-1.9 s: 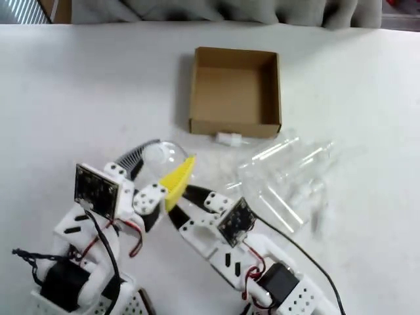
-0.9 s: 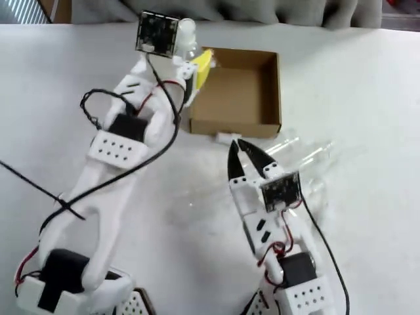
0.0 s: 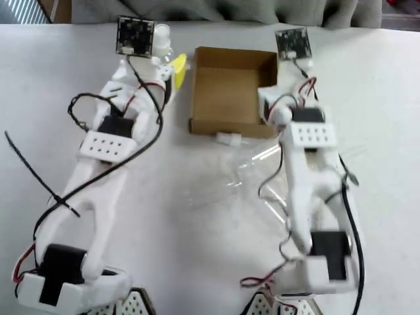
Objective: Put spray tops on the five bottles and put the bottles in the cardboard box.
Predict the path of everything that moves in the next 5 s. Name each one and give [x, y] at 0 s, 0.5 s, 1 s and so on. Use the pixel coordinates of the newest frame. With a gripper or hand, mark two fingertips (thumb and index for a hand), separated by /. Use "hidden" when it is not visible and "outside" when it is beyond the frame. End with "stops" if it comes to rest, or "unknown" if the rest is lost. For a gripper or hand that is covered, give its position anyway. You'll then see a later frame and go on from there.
clear bottle with spray top: [162, 53] [162, 53] [164, 57] [164, 57] [163, 56] [164, 57] [164, 60] [165, 60] [169, 63] [173, 60] [179, 57]
cardboard box: [236, 93] [236, 93] [219, 97] [207, 112] [207, 117] [206, 123] stops
white spray top: [236, 140] [236, 140] [237, 147] [239, 163] [240, 169] [240, 175] stops
clear open bottle: [211, 193] [211, 193] [211, 193] [211, 194] [211, 197] [210, 202] [210, 202] [210, 203] [209, 206] stops
clear open bottle: [277, 205] [277, 205] [277, 205] [277, 205] [277, 206] [279, 208] [279, 208] [279, 208] [281, 210] [281, 207] [268, 216]
left gripper: [149, 47]/[185, 54] [149, 47]/[186, 53] [150, 50]/[186, 56] [150, 50]/[186, 56] [150, 49]/[186, 55] [150, 50]/[186, 56] [151, 52]/[186, 59] [152, 52]/[187, 59] [155, 53]/[189, 59] [160, 49]/[194, 54] [167, 45]/[199, 50]
right gripper: [270, 91]/[282, 89] [270, 94]/[283, 93] [256, 102]/[263, 102] [245, 111]/[251, 110] [244, 116]/[250, 115] [244, 121]/[251, 120] [253, 120]/[262, 119] [286, 144]/[295, 143] [295, 179]/[304, 178] [296, 194]/[305, 193] [296, 201]/[304, 199]

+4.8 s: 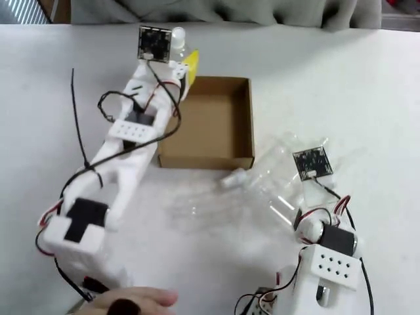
clear bottle with spray top: [178, 56] [181, 57] [183, 57] [181, 57] [181, 60] [182, 64] [182, 67] [181, 67] [174, 66] [175, 72] [176, 73]
clear open bottle: [281, 206] [250, 230] [225, 252] [228, 261] stops
left gripper: [165, 45]/[198, 50] [168, 45]/[201, 50] [170, 45]/[203, 50] [169, 45]/[201, 50] [169, 49]/[201, 54] [170, 53]/[201, 60] [171, 56]/[201, 64] [169, 56]/[200, 63] [162, 56]/[194, 63] [163, 63]/[194, 70] [164, 65]/[195, 71]
right gripper: [297, 199]/[305, 198] [294, 204]/[303, 202] [293, 208]/[301, 206] stops
human hand: [172, 314]/[177, 297] [170, 314]/[177, 298] [164, 314]/[173, 302] [144, 314]/[154, 313] [136, 314]/[148, 314] [147, 314]/[159, 313] [154, 314]/[165, 313] [141, 314]/[152, 313] [135, 314]/[145, 313] [136, 314]/[146, 314] [144, 314]/[154, 311]

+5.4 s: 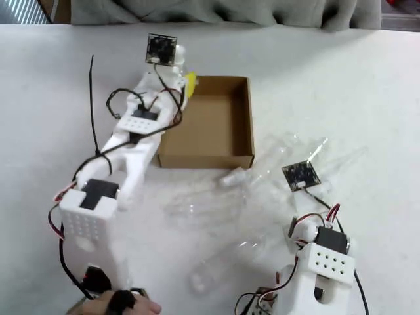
clear bottle with spray top: [177, 75] [177, 75] [177, 75] [176, 77] [176, 78] [176, 81] [178, 87] stops
left gripper: [165, 66]/[196, 73] [165, 66]/[196, 73] [165, 66]/[196, 73] [162, 67]/[196, 74] [158, 67]/[197, 74] [154, 67]/[197, 74] [149, 65]/[196, 71] [149, 69]/[203, 78] [160, 93]/[210, 114] [176, 142]/[211, 177] [211, 201]/[229, 244]
human hand: [151, 314]/[160, 308] [149, 314]/[158, 310] [146, 314]/[157, 312] [140, 314]/[151, 312] [134, 314]/[144, 312] [130, 314]/[140, 312] outside outside outside outside outside

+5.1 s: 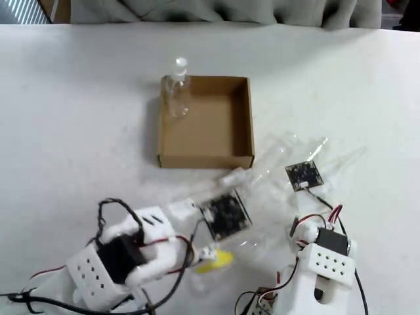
clear open bottle: [206, 206] [206, 206] [206, 206] [206, 206] [206, 206] [206, 206] [206, 202] [205, 199] [205, 196] [204, 192] [204, 191]
clear open bottle: [228, 261] [228, 261] [228, 261] [228, 261] [228, 261] [225, 254] [224, 243] [223, 237] [223, 234] [221, 227] [220, 224]
left gripper: [219, 213]/[232, 258] [225, 214]/[239, 257] [232, 216]/[245, 256] [230, 219]/[243, 259] [231, 218]/[249, 261] [235, 214]/[250, 251] [234, 213]/[250, 250] [233, 212]/[250, 248] [234, 210]/[252, 245] [234, 208]/[248, 238] [233, 208]/[245, 234]
right gripper: [293, 209]/[301, 207] [319, 212]/[327, 210] [345, 215]/[353, 214] [343, 224]/[350, 223] [337, 226]/[345, 225] [335, 228]/[343, 226] stops

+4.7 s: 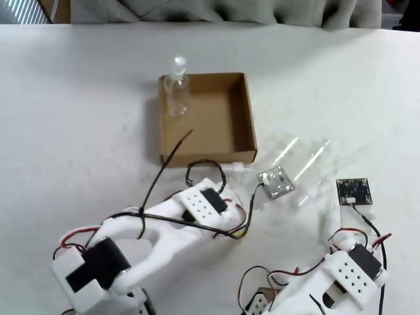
clear open bottle: [220, 224] [220, 224] [212, 224] [208, 233] [205, 238] [205, 236] [202, 235] [202, 231] [201, 227] [200, 224] [199, 225]
left gripper: [233, 208]/[245, 234] [233, 208]/[245, 234] [226, 208]/[239, 235] [217, 210]/[231, 246] [211, 210]/[225, 251] [213, 208]/[230, 245] [211, 211]/[226, 253] [212, 210]/[226, 247] [212, 209]/[225, 240] [212, 208]/[225, 235] [210, 209]/[222, 236]
right gripper: [333, 228]/[341, 226] [333, 228]/[341, 226] [333, 228]/[341, 226] [333, 228]/[341, 226] [333, 228]/[341, 226] [333, 228]/[341, 226] [330, 230]/[338, 228] [328, 231]/[336, 230] [326, 233]/[334, 232] stops

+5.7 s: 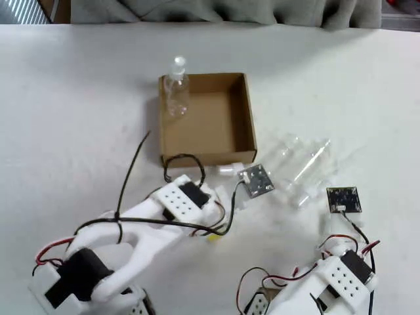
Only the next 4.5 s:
clear open bottle: [197, 225] [195, 222] [194, 219] [194, 219] [194, 219] [195, 219] [187, 203] [162, 192] [140, 195] [129, 199]
left gripper: [207, 210]/[219, 238] [205, 206]/[217, 234] [203, 203]/[215, 231] [203, 203]/[215, 231] [203, 203]/[215, 231] [204, 201]/[216, 229] [198, 183]/[214, 207] [173, 169]/[195, 190] [150, 170]/[176, 190] [137, 173]/[166, 192]

